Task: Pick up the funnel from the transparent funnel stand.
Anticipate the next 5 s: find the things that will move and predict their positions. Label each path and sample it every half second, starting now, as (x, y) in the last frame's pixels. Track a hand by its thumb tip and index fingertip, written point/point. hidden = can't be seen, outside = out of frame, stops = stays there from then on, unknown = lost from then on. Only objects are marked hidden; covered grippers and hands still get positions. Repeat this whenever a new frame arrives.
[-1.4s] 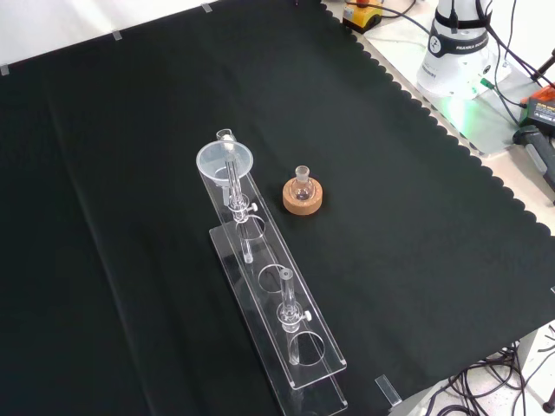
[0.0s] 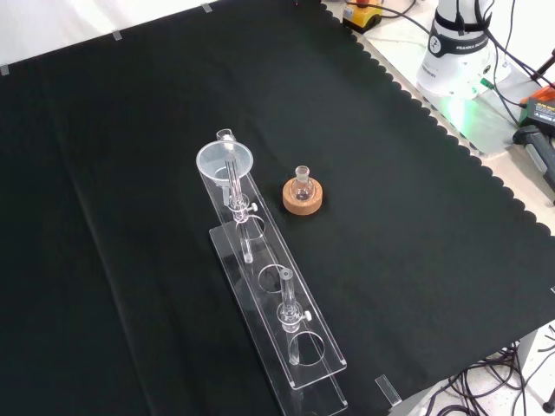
translucent plastic funnel: (225, 164) (225, 164) (225, 164) (225, 164) (225, 164) (225, 164) (222, 164) (223, 164) (236, 163) (232, 133) (230, 93)
glass separatory funnel: (290, 315) (290, 315) (290, 315) (290, 315) (290, 315) (290, 315) (290, 315) (290, 316) (289, 323) stops
five-fingered robot hand: outside outside (274, 83)/(195, 61) (258, 120)/(179, 107) (263, 155)/(185, 147) (265, 184)/(189, 184) (257, 187)/(184, 185) (251, 190)/(183, 186) (253, 192)/(197, 183) (244, 165)/(189, 145) (241, 127)/(189, 106)

